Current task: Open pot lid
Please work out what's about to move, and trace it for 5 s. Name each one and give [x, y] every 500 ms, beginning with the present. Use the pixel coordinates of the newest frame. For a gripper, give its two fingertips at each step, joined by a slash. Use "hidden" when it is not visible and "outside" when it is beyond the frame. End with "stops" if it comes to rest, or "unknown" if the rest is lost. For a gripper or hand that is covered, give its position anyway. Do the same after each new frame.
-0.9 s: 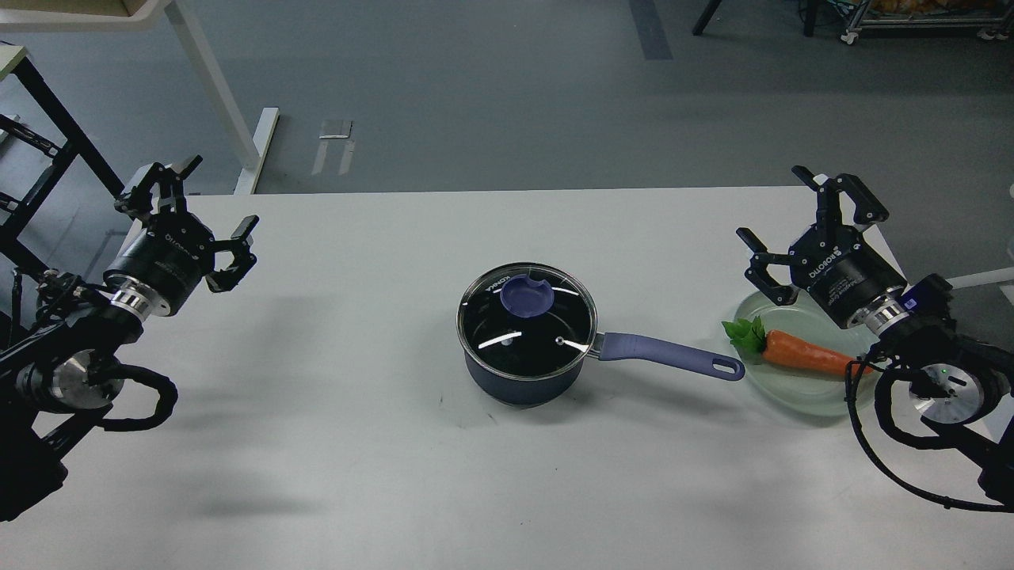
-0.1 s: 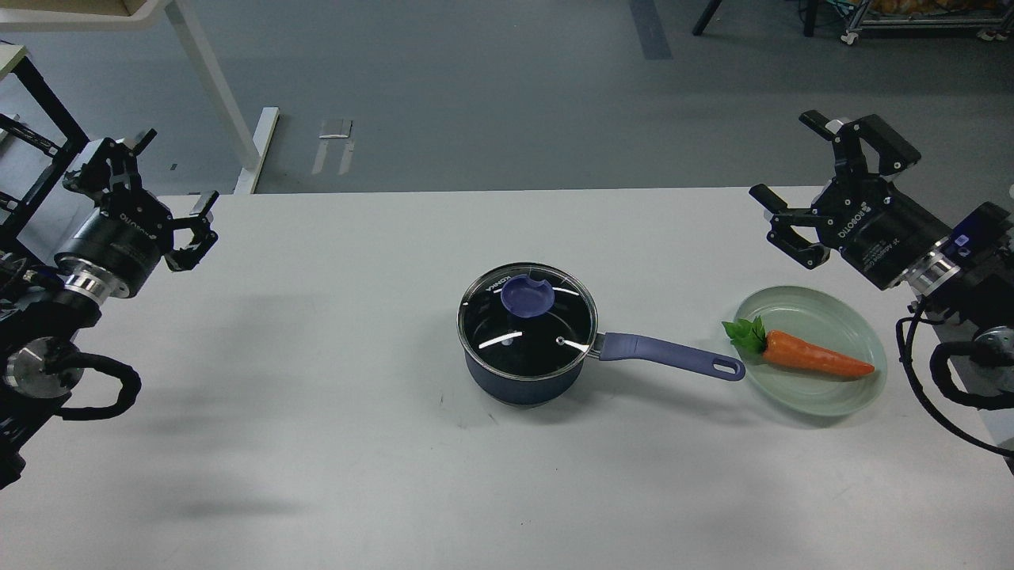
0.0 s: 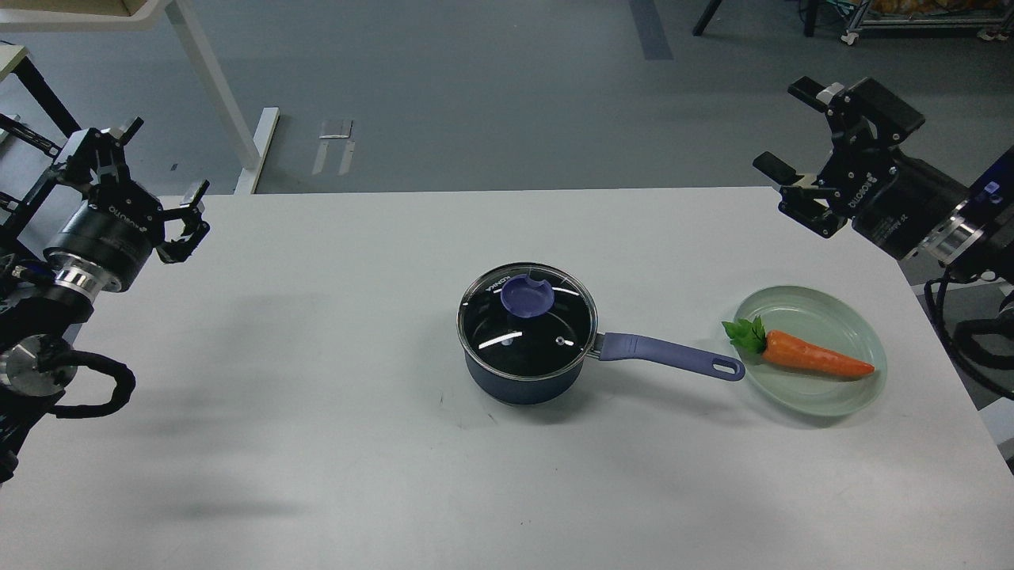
robot's left gripper: [131, 123]/[195, 179] [168, 107]/[228, 166] [182, 100]/[241, 161] [174, 96]/[233, 158] [172, 95]/[232, 157] [179, 94]/[238, 157] [295, 85]/[309, 142] [539, 246]/[501, 213] [557, 302]/[528, 247] [536, 322]/[508, 268] [534, 332]/[506, 279]
robot's right gripper: [794, 90]/[757, 161] [707, 199]/[743, 189] [685, 340]/[710, 280] [660, 385]/[674, 326] [672, 388]/[680, 347] [669, 379]/[674, 351] [668, 376]/[672, 354] stops

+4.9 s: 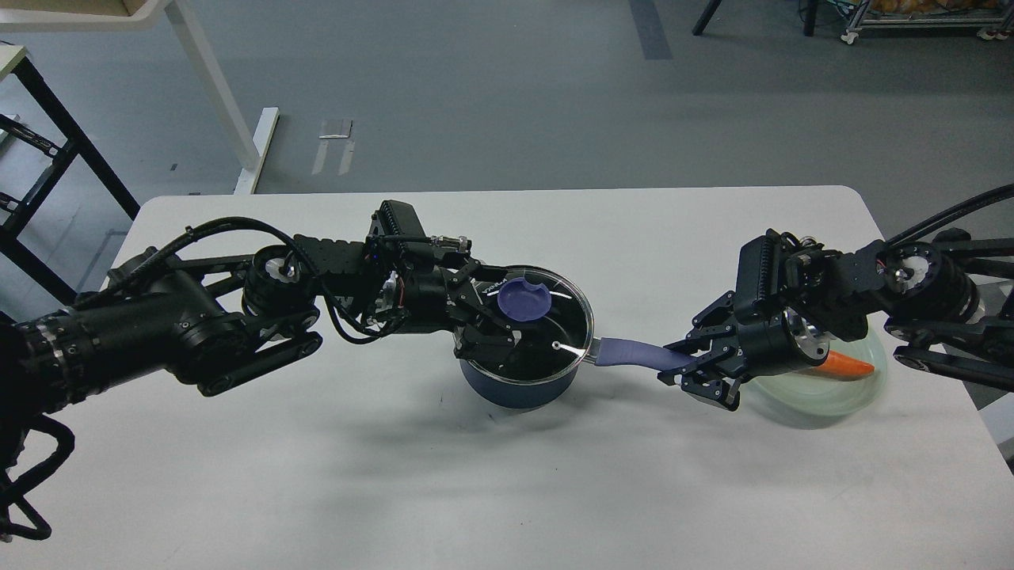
glass pot lid with blue knob: [524, 325] [521, 323] [515, 293] [400, 268] [314, 321] [276, 362] [266, 379] stops
robot's left gripper: [531, 330]/[503, 277] [535, 321]/[518, 288] [534, 302]/[520, 275] [418, 249]/[401, 222] [302, 330]/[282, 308] [275, 370]/[253, 348] [273, 380]/[243, 350] [279, 382]/[239, 342] [271, 201]/[244, 231] [215, 132]/[214, 187] [192, 83]/[232, 152]
robot's right gripper: [665, 381]/[669, 358] [665, 382]/[669, 359] [665, 383]/[670, 360] [666, 383]/[670, 360] [665, 383]/[669, 359] [662, 385]/[666, 361] [662, 384]/[666, 360] [661, 384]/[666, 360] [663, 396]/[672, 347] [655, 371]/[674, 312] [654, 129]/[687, 137]

